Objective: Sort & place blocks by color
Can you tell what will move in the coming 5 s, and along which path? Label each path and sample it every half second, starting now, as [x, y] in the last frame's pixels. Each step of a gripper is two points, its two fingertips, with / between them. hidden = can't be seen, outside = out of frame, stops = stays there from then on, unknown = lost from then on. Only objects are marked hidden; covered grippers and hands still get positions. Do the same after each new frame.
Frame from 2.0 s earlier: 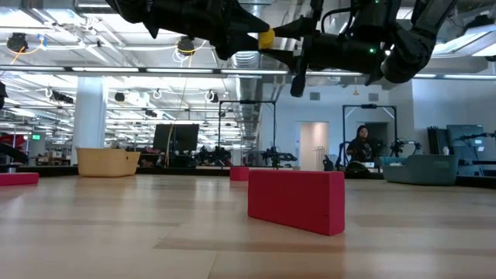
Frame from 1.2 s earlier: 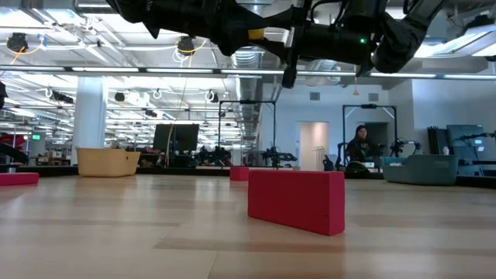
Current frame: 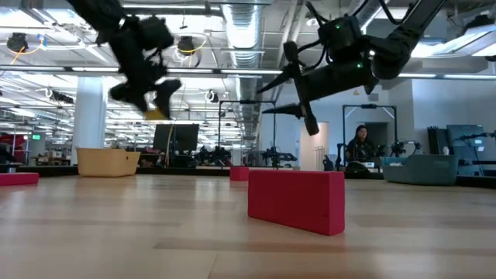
yellow block: [156, 114] [143, 134] [130, 155] stops
robot's left gripper: [155, 118]/[170, 118] [111, 143]/[135, 143] [111, 146]/[141, 143] [117, 146]/[146, 142] [123, 146]/[151, 140] [145, 126]/[169, 118] [155, 116]/[176, 107] [182, 107]/[192, 98] [208, 126]/[215, 120] [212, 123]/[216, 121] [235, 138]/[233, 132]
robot's right gripper: [255, 92]/[261, 111] [260, 116]/[268, 132] [257, 146]/[268, 152] [239, 163]/[252, 166] [239, 164]/[251, 166] [231, 160]/[238, 161] [238, 167]/[239, 167] [234, 132]/[235, 132] [261, 71]/[262, 71] [271, 83]/[271, 84] [304, 49]/[305, 49]

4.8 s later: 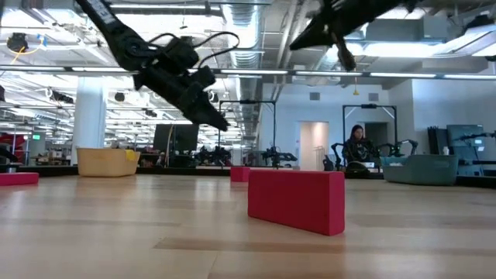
small red block: [240, 174] [240, 174] [241, 174] [241, 174] [242, 154] [242, 127] [212, 108] [156, 100] [127, 97] [87, 105] [19, 129]
robot's left gripper: [226, 129]/[226, 125] [231, 152]/[222, 151] [245, 157]/[239, 157] [245, 168]/[238, 168] [242, 173]/[238, 174] [237, 146]/[237, 147] [220, 92]/[223, 91] [143, 99]/[148, 97] [125, 96]/[130, 96] [96, 102]/[97, 102] outside
robot's right gripper: [287, 49]/[288, 50] [319, 59]/[320, 59] [302, 69]/[303, 70] [302, 69]/[303, 69] [301, 65]/[301, 65] [340, 102]/[341, 102] [308, 106]/[308, 107] [284, 112]/[284, 113] [269, 83]/[269, 84] [268, 65]/[268, 66] [282, 69]/[282, 70]

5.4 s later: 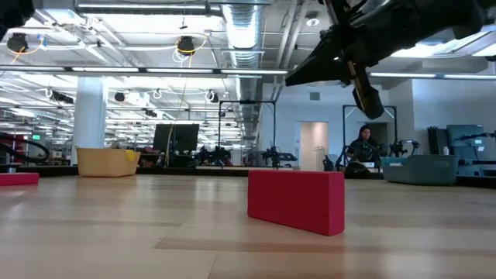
red rectangular block: [15, 179] [15, 179] [15, 179] [15, 179] [15, 179] [23, 177] [32, 176] [80, 172] [161, 145] [208, 100] [166, 84]
robot's left gripper: outside outside outside outside outside/[24, 133] outside/[18, 178] [11, 179]/[26, 187] [73, 186]/[77, 187] [193, 145]/[196, 143] [232, 104]/[234, 101] [189, 90]/[189, 88]
robot's right gripper: [284, 80]/[284, 81] [284, 75]/[284, 77] [325, 65]/[326, 67] [360, 117]/[360, 118] [346, 143]/[359, 151] [325, 155]/[340, 163] [327, 160]/[339, 167] [321, 138]/[330, 145] [314, 106]/[320, 117] [318, 93]/[323, 105] [315, 94]/[321, 106]

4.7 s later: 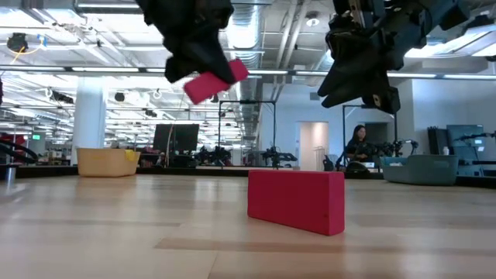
red rectangular block: [216, 81] [132, 86] [6, 10] hidden hidden hidden hidden hidden hidden hidden hidden
red rectangular block: [297, 201] [297, 201] [297, 201] [297, 201] [297, 201] [294, 202] [221, 111] [148, 20] [130, 2] [125, 1] [120, 0]
robot's left gripper: [230, 88]/[231, 85] [150, 96]/[149, 94] outside outside outside outside outside [36, 54]/outside [102, 17]/outside outside outside
robot's right gripper: [317, 93]/[322, 105] [312, 93]/[319, 105] [317, 61]/[325, 75] [316, 24]/[323, 41] [245, 63]/[264, 90] [265, 146]/[314, 179] [292, 204]/[309, 211] outside outside outside outside

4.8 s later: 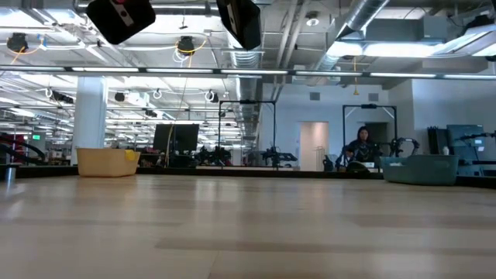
robot's left gripper: outside outside outside outside outside outside outside outside [153, 8]/[153, 8] [141, 22]/[141, 22] [128, 31]/[128, 31]
robot's right gripper: outside [127, 21]/[155, 57] [138, 37]/[161, 64] [144, 42]/[165, 67] [144, 29]/[165, 54] outside outside outside outside [376, 9]/[376, 9] [398, 19]/[397, 20]

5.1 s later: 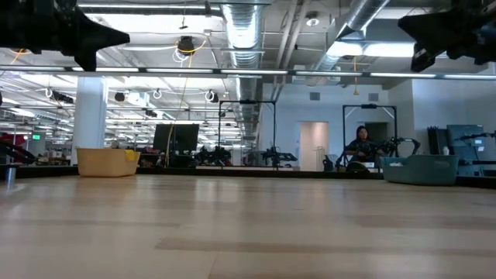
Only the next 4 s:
robot's left gripper: [129, 39]/[129, 39] [132, 68]/[132, 68] [131, 65]/[131, 65] [128, 70]/[128, 70] stops
robot's right gripper: [401, 21]/[400, 21] [399, 48]/[399, 49] [398, 60]/[397, 60] [392, 82]/[390, 83] stops

